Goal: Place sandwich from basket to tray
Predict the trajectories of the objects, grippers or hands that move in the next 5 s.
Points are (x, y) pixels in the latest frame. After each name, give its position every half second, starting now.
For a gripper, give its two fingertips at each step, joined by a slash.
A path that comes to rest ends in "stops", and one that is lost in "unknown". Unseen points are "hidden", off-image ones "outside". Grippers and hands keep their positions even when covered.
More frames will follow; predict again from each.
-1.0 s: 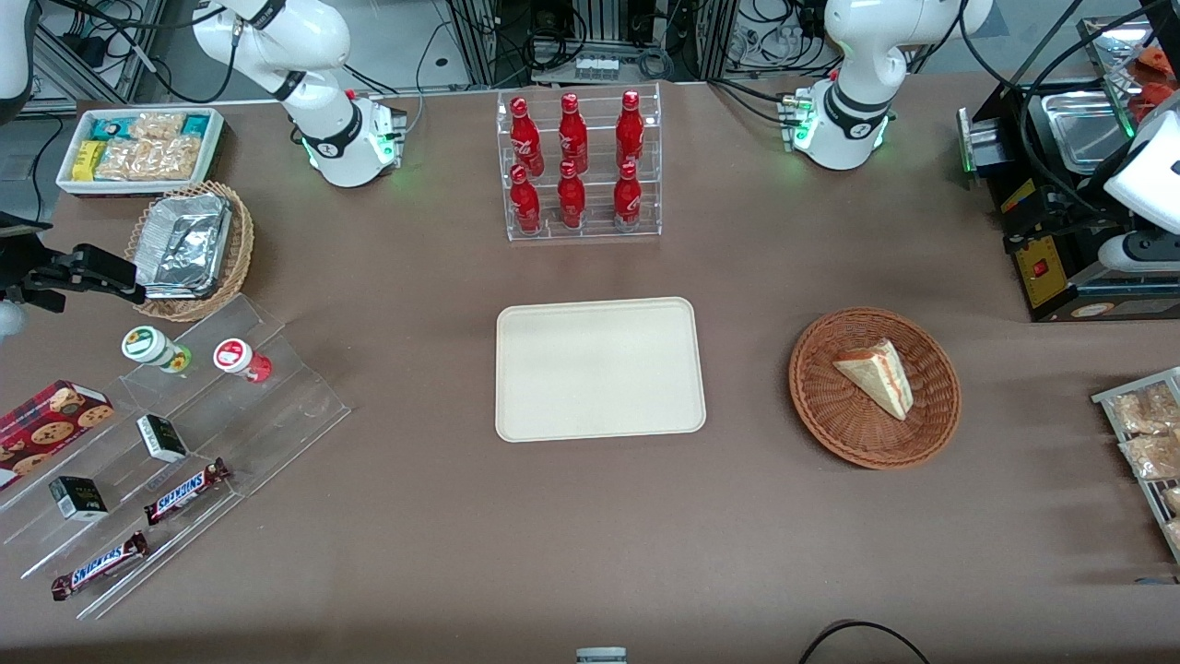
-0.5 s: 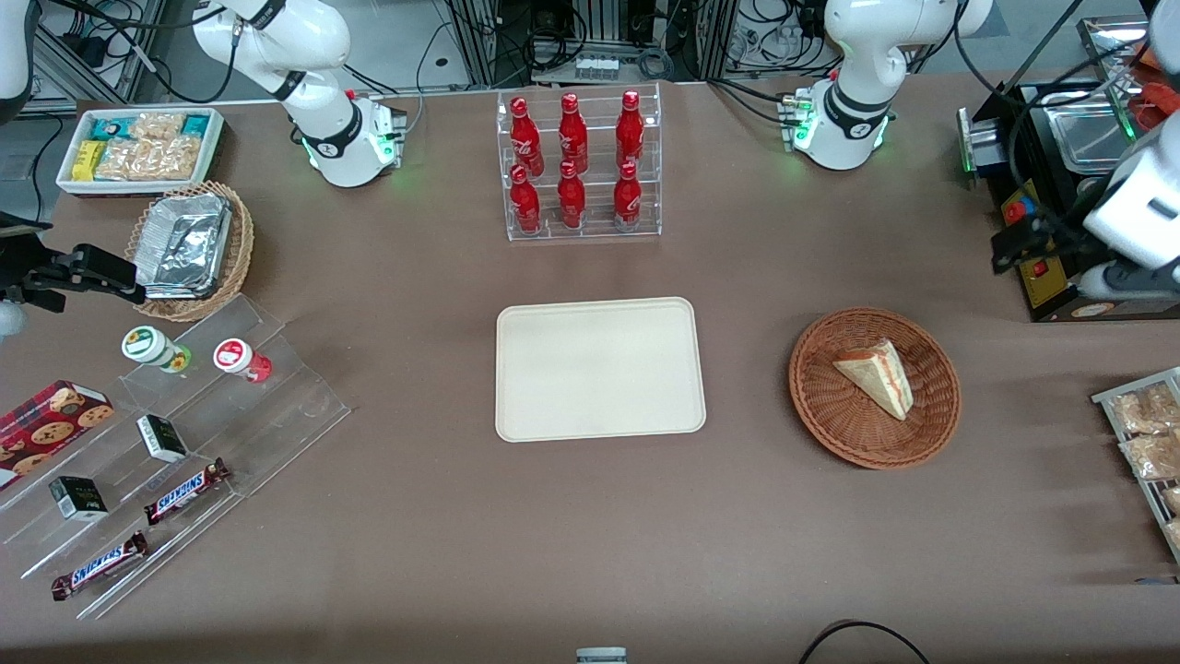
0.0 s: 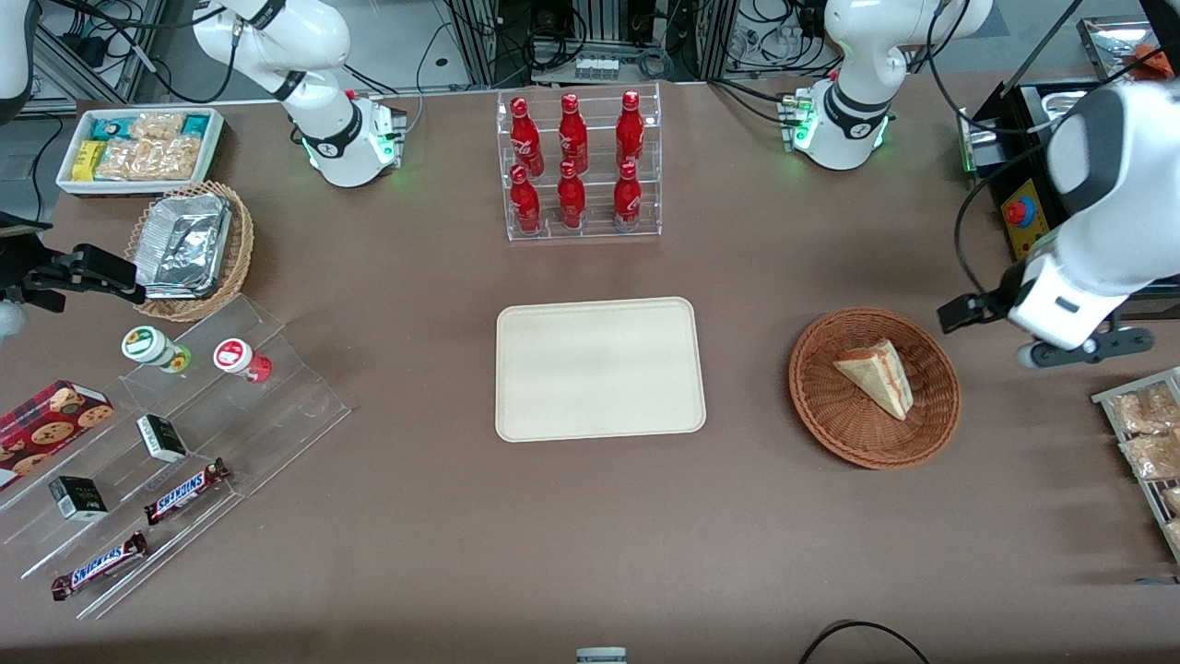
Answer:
triangular sandwich: (878, 376) (878, 377) (878, 378) (878, 380) (878, 380) (878, 380) (878, 381) (861, 379) (797, 365) (733, 350) (660, 345)
gripper: (946, 328)/(1010, 317) (910, 358)/(958, 334) (890, 359)/(933, 332) (879, 372)/(921, 346) (865, 373)/(906, 347) (860, 374)/(899, 348) (862, 373)/(888, 355) (875, 370)/(886, 362) (834, 329)/(843, 325) (727, 306)/(737, 303) (646, 300)/(656, 300)

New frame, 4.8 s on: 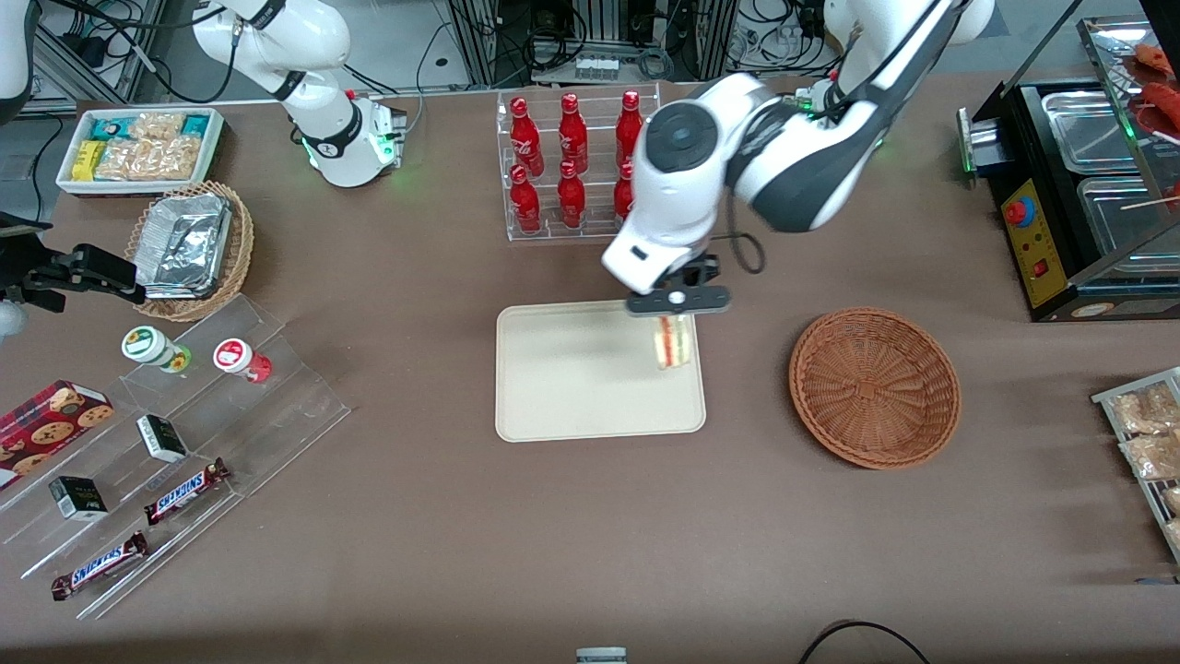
triangular sandwich: (673, 339) (631, 358) (605, 371) (601, 374) (600, 371) stops
gripper: (662, 296)/(672, 296) (622, 323)/(631, 323) (602, 336)/(611, 337) (597, 342)/(605, 343) (592, 343)/(609, 344) (592, 357)/(644, 353) (677, 356)/(737, 338) (789, 331)/(857, 313) (876, 310)/(948, 294) (947, 274)/(1025, 266) (969, 248)/(1047, 243)

